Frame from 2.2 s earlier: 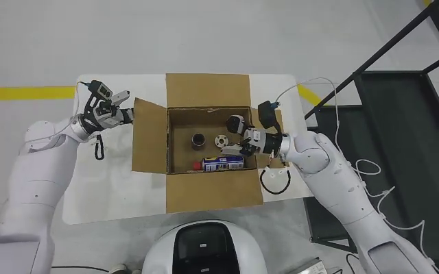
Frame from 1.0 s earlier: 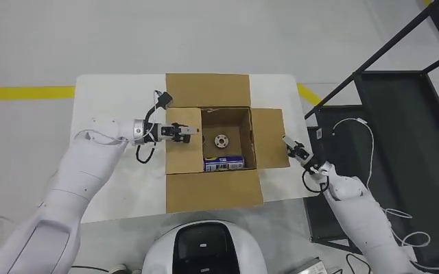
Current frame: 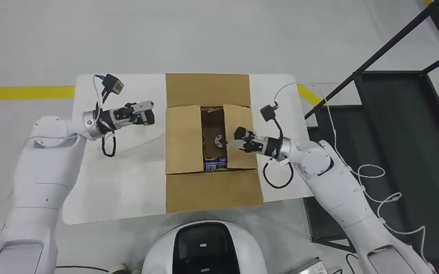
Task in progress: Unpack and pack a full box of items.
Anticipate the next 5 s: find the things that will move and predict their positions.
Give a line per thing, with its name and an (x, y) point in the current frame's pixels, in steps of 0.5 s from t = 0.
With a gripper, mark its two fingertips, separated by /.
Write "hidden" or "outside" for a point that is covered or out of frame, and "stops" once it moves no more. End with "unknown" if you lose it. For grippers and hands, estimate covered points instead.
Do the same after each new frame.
robot's left gripper: (157, 114)/(151, 104) (142, 118)/(133, 108) (152, 108)/(151, 101) (159, 97)/(166, 92) (160, 97)/(166, 92) (163, 93)/(175, 90) (170, 84)/(183, 81) (168, 82)/(177, 81) (171, 85)/(173, 86) (172, 105)/(172, 109) (173, 121)/(175, 128)
robot's right gripper: (228, 144)/(234, 133) (221, 152)/(233, 139) (255, 149)/(255, 143) (267, 164)/(259, 162) (265, 165)/(259, 166) (267, 178)/(269, 191) (258, 180)/(258, 195) (267, 167)/(256, 189) (268, 149)/(253, 171) (266, 133)/(256, 151) (258, 133)/(253, 148)

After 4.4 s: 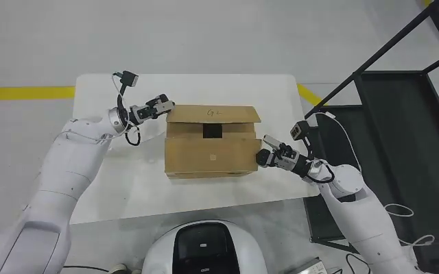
robot's left gripper: (173, 101)/(173, 105) (172, 118)/(173, 124) (168, 121)/(170, 128) (149, 112)/(145, 118) (142, 110)/(136, 114) (141, 115)/(135, 118) (142, 119)/(135, 118) (143, 115)/(134, 112) (130, 131)/(122, 125) (132, 139)/(122, 131) (128, 141)/(111, 130)
robot's right gripper: (266, 136)/(256, 154) (259, 134)/(254, 149) (248, 131)/(247, 142) (241, 130)/(243, 142) (250, 115)/(248, 132) (241, 118)/(245, 135) stops

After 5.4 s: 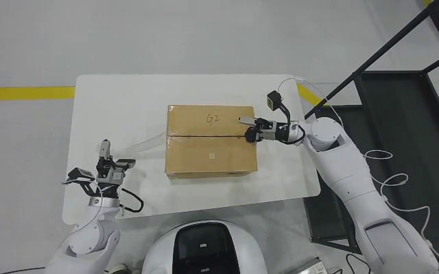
clear tape strip: (133, 147) (133, 147) (133, 147) (133, 147) (133, 147) (133, 145) (132, 143) (133, 138) (141, 129) (153, 124) (163, 124)
robot's left gripper: (128, 155)/(104, 141) (134, 156)/(110, 141) (144, 163)/(123, 146) (148, 155)/(124, 139) (145, 149)/(119, 134) (142, 148)/(117, 136) (127, 143)/(116, 139) (118, 136)/(117, 136) (133, 124)/(133, 124) (156, 120)/(156, 120) (172, 118)/(172, 118)

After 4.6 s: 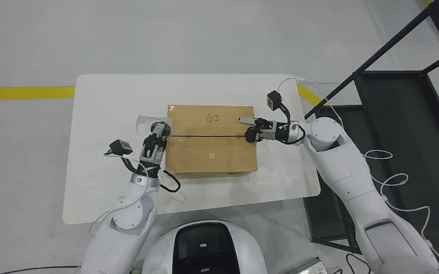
clear tape strip: (155, 123) (165, 124) (175, 125) (182, 126) (185, 128) (188, 132) (202, 137) (215, 141) stops
robot's left gripper: (163, 121)/(162, 121) (175, 119)/(175, 119) (187, 123)/(187, 123) (197, 128)/(197, 128) (203, 135)/(203, 135) (198, 137)/(212, 133) (207, 135)/(225, 133) (218, 134)/(239, 134) (219, 125)/(234, 122) (175, 125)/(186, 120) (131, 123)/(130, 108)
robot's right gripper: (240, 118)/(245, 134) (240, 118)/(245, 134) (240, 118)/(245, 134) (240, 118)/(245, 134) (240, 118)/(245, 134) (249, 112)/(249, 130) (283, 109)/(274, 127) (300, 112)/(286, 130) (296, 112)/(282, 131) (286, 113)/(271, 130) (260, 121)/(251, 135)

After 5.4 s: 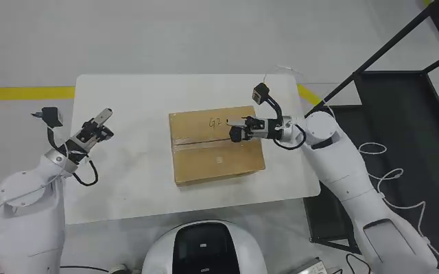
robot's left gripper: (110, 125)/(110, 110) (106, 123)/(103, 109) (106, 123)/(103, 109) (94, 120)/(93, 104) (68, 117)/(64, 98) stops
robot's right gripper: (229, 120)/(229, 133) (193, 123)/(202, 136) (176, 125)/(189, 137) (167, 131)/(181, 142) (157, 131)/(173, 142) (151, 131)/(170, 144) (163, 129)/(183, 141) (184, 122)/(200, 137) (197, 120)/(210, 136) (228, 110)/(237, 129) (254, 106)/(258, 127)

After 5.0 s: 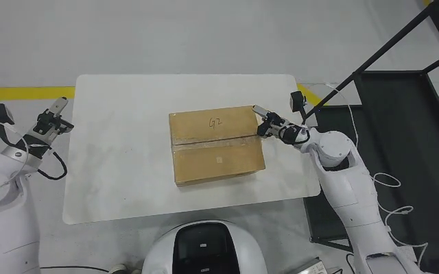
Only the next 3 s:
robot's right gripper: (254, 106)/(258, 127) (197, 119)/(208, 132) (157, 132)/(175, 144) (160, 138)/(182, 147) (187, 133)/(205, 145) (219, 123)/(237, 137) (263, 111)/(274, 130)

